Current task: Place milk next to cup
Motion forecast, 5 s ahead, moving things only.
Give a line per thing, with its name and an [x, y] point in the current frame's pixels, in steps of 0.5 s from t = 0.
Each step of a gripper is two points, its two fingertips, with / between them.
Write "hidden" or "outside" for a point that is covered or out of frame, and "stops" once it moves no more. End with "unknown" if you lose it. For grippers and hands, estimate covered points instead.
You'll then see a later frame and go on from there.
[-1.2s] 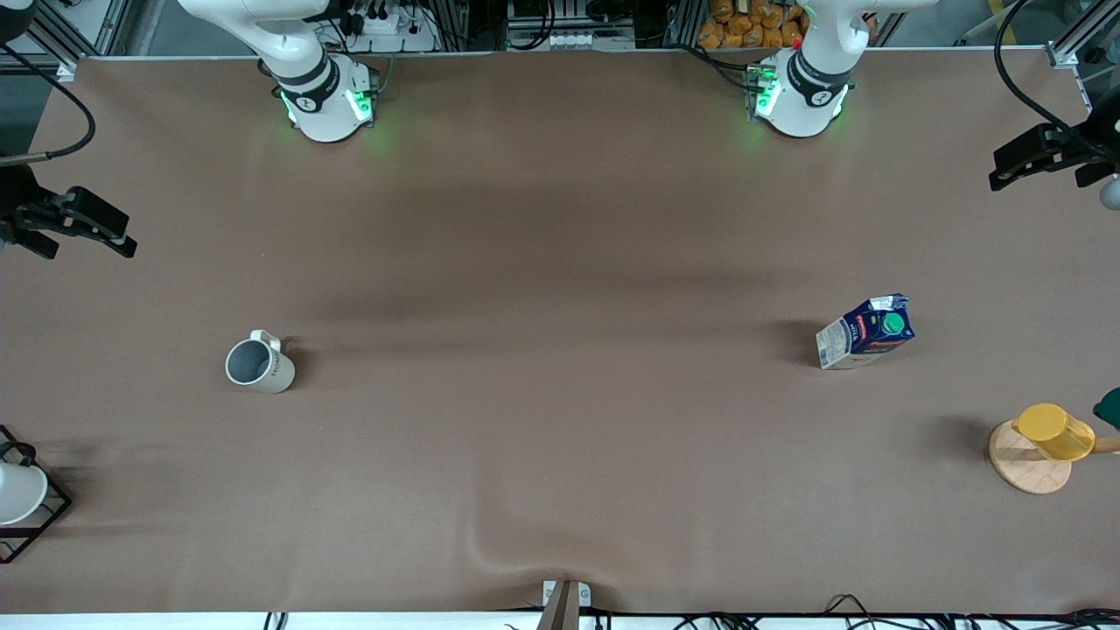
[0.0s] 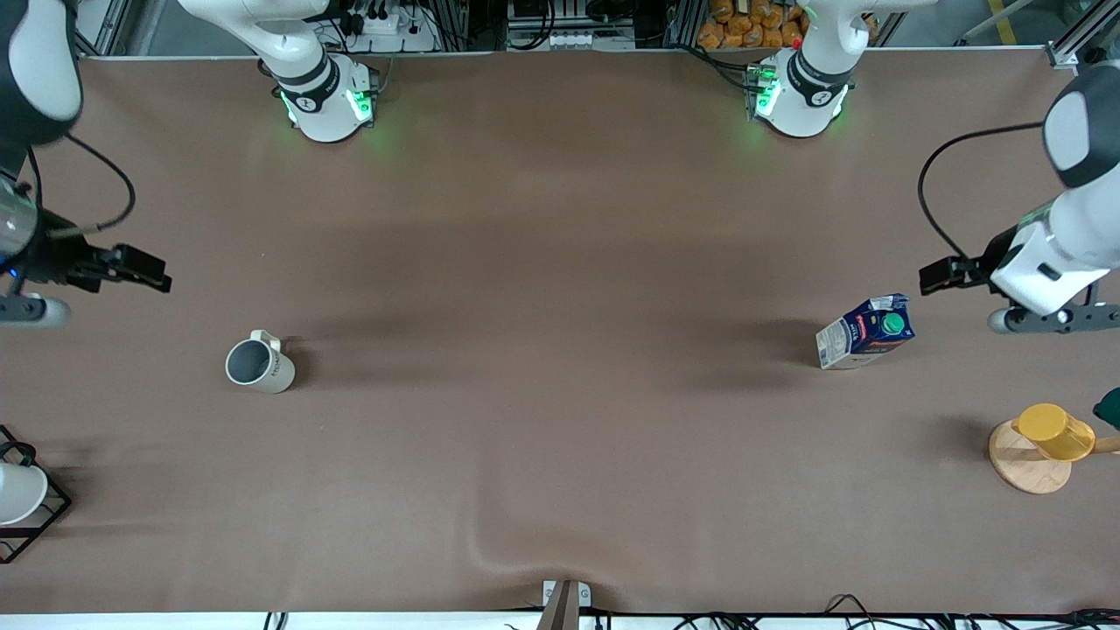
grey mug: [259, 364] [259, 364] [259, 364] [262, 364] [264, 364] [293, 360] [381, 360] [497, 329] [562, 340] stops
blue and white milk carton: [865, 333] [865, 333] [865, 333] [865, 333] [866, 334] [868, 339] [868, 326] [845, 311] [801, 304] [767, 296] [726, 288]
robot's left gripper: [924, 291]/[987, 288] [884, 322]/[939, 320] [871, 329]/[924, 327] [871, 328]/[916, 327] [879, 329]/[902, 328] [882, 333]/[905, 333] [883, 318]/[907, 319] [858, 303]/[882, 304] [812, 296]/[836, 297] [783, 291]/[805, 292] [718, 274]/[741, 273]
robot's right gripper: [102, 287]/[167, 287] [126, 333]/[181, 333] [163, 350]/[214, 349] [195, 355]/[242, 353] [236, 362]/[247, 361] [260, 362]/[263, 362] [354, 356]/[356, 356] [478, 319]/[481, 320] [544, 326]/[546, 327] [549, 327]/[551, 329] [534, 317]/[565, 336]

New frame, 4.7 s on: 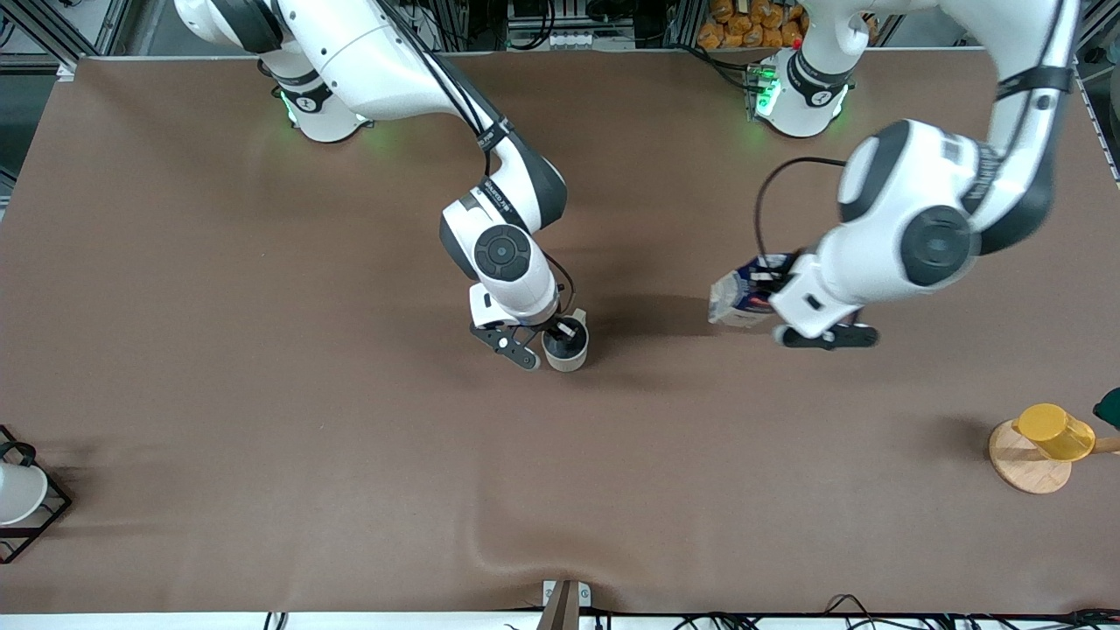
blue and white milk carton: [753, 292] [706, 286] [679, 282] hidden hidden hidden hidden hidden [567, 285] stops
robot's left gripper: [757, 284]/[780, 284] [702, 271]/[725, 270] [654, 268]/[676, 266] [594, 256]/[617, 256] [568, 258]/[590, 259] [565, 272]/[586, 272] [562, 277]/[583, 275] [539, 273]/[590, 271] [585, 233]/[649, 229] [766, 248]/[833, 234] [879, 249]/[943, 232]
robot's right gripper: [543, 326]/[557, 335] [524, 305]/[566, 331] [454, 301]/[501, 330] [320, 289]/[374, 313] [185, 294]/[243, 305] [120, 295]/[185, 297] [90, 314]/[157, 310] [45, 267]/[117, 262] [26, 252]/[102, 246] [37, 257]/[113, 249] [22, 256]/[98, 250]

